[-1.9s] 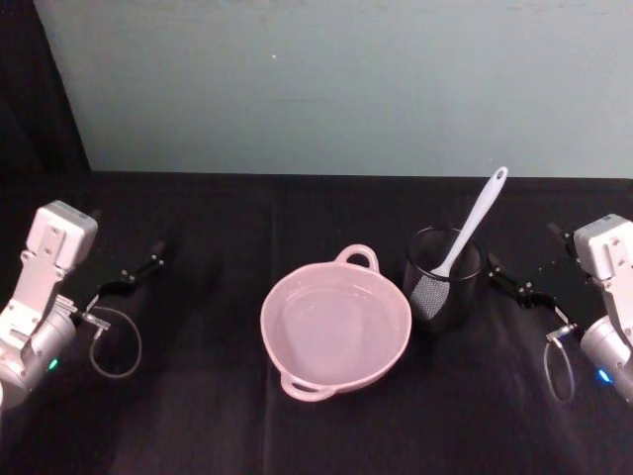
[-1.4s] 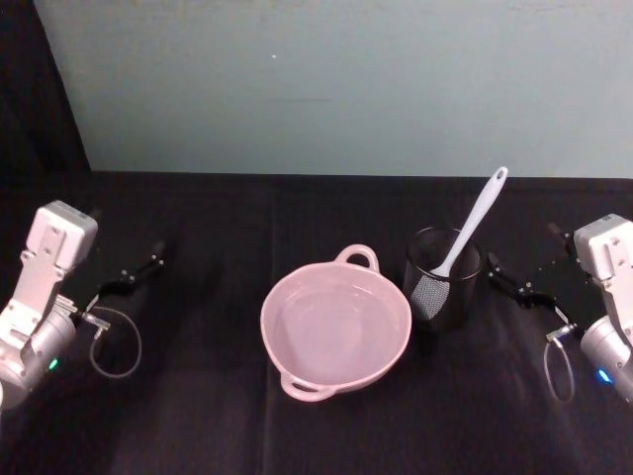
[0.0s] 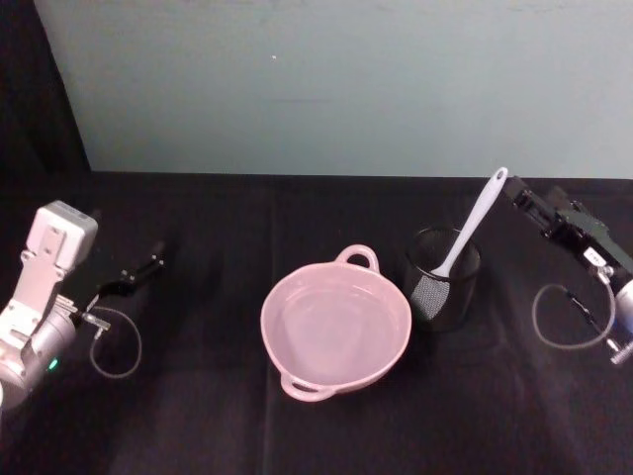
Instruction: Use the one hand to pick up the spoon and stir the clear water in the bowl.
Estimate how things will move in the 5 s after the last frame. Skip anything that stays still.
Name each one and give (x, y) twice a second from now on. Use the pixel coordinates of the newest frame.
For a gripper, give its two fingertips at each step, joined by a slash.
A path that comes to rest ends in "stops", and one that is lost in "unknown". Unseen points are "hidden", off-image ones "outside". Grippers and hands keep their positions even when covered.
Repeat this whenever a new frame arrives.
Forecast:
white silicone spatula: (458, 247) (458, 247) (458, 247) (458, 247) (458, 247) (457, 247) (459, 243) (447, 218) (432, 187) (416, 157) (386, 180)
robot's right gripper: (510, 188)/(549, 195) (481, 184)/(516, 195) (467, 179)/(501, 190) (462, 180)/(498, 191) (467, 179)/(493, 187) (477, 183)/(486, 186) (480, 182)/(485, 184) (488, 148)/(494, 147) (491, 87)/(497, 85) (428, 66)/(434, 63) (345, 116)/(350, 111)

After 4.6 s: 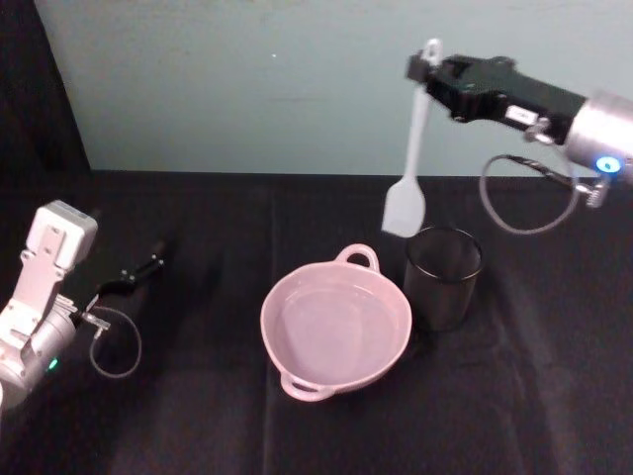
white silicone spatula: (413, 150) (380, 187) (346, 224) (325, 245) (325, 245) (325, 242) (318, 260) (312, 274) (316, 253) (336, 250) (319, 278)
robot's right gripper: (412, 73)/(417, 69) (334, 130)/(339, 124) (315, 173)/(320, 167) (314, 185)/(318, 179) (313, 184)/(318, 178) (313, 181)/(318, 175) (312, 201)/(316, 195) (288, 227)/(292, 220) (290, 201)/(295, 195) (318, 201)/(323, 194) (311, 225)/(316, 218)

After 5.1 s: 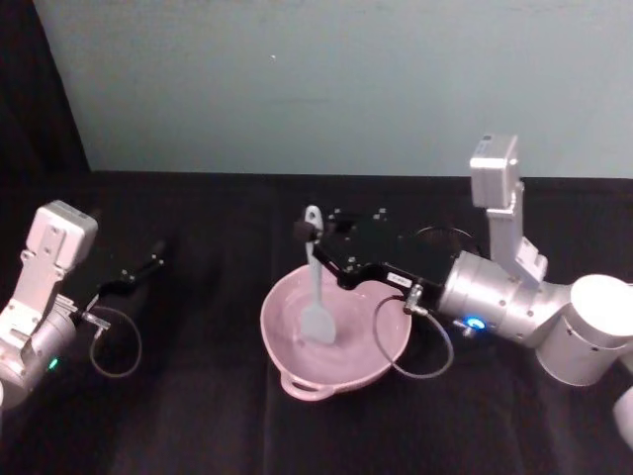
white silicone spatula: (315, 283) (296, 261) (340, 247) (340, 276) (296, 267) (336, 245) (318, 262) (300, 271) (324, 254) (334, 270) (321, 276)
robot's right gripper: (296, 230)/(301, 223) (277, 207)/(282, 201) (324, 196)/(329, 190) (323, 225)/(329, 218) (278, 215)/(283, 208) (319, 194)/(325, 187) (335, 219)/(341, 212) (286, 218)/(292, 212) (316, 197)/(322, 191) (340, 216)/(346, 209) (295, 232)/(301, 225)

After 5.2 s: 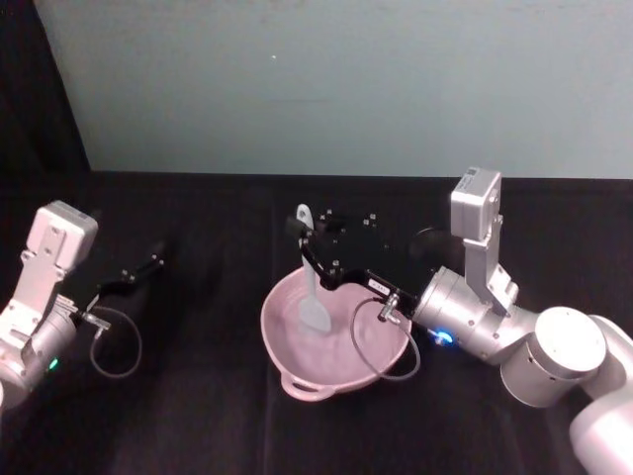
white silicone spatula: (311, 275) (339, 262) (346, 277) (317, 272) (305, 275) (299, 281) (297, 280) (325, 259) (349, 265) (327, 279) (290, 272)
robot's right gripper: (291, 225)/(296, 218) (323, 213)/(329, 206) (340, 224)/(346, 218) (295, 221)/(301, 215) (321, 202)/(327, 196) (317, 231)/(323, 224) (272, 231)/(277, 224) (306, 203)/(312, 196) (340, 212)/(347, 206) (299, 242)/(305, 235) (265, 224)/(270, 217)

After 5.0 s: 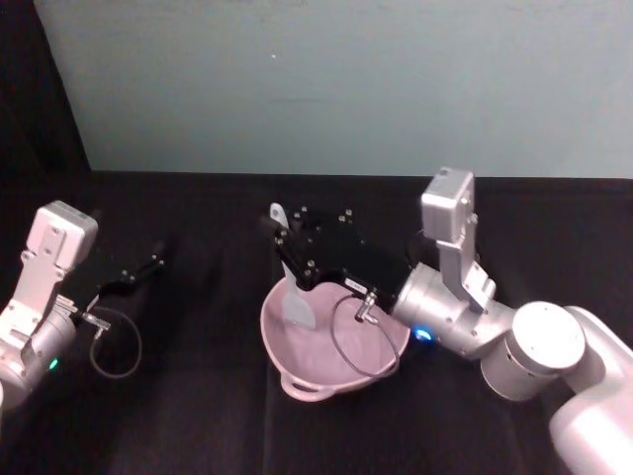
white silicone spatula: (290, 272) (319, 269) (348, 267) (319, 284) (293, 271) (315, 255) (335, 259) (311, 276) (307, 270) (336, 254) (329, 268)
robot's right gripper: (265, 224)/(270, 217) (299, 202)/(305, 195) (333, 212)/(339, 205) (298, 235)/(304, 228) (264, 224)/(270, 216) (293, 200)/(300, 193) (325, 207)/(331, 200) (285, 236)/(291, 228) (270, 212)/(277, 205) (315, 205)/(321, 199) (310, 215)/(316, 209)

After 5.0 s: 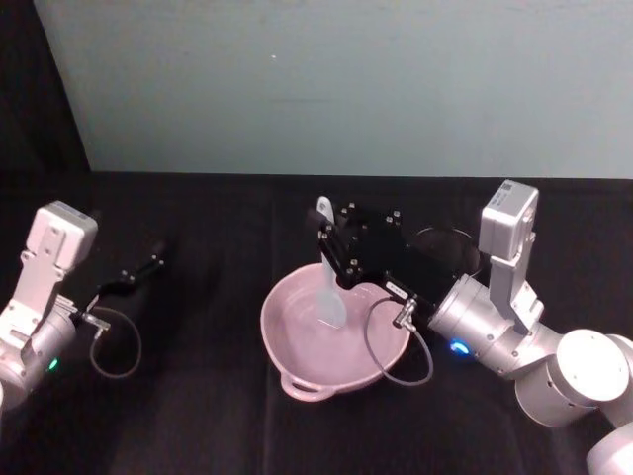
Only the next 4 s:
white silicone spatula: (329, 268) (352, 218) (435, 203) (472, 200) (477, 199) (481, 193) (485, 186) (475, 209) (466, 232)
robot's right gripper: (310, 215)/(316, 209) (352, 153)/(359, 147) (459, 125)/(467, 121) (508, 132)/(514, 130) (509, 129)/(515, 128) (513, 125)/(519, 125) (517, 115)/(523, 114) (493, 142)/(498, 142) (484, 169)/(489, 169)

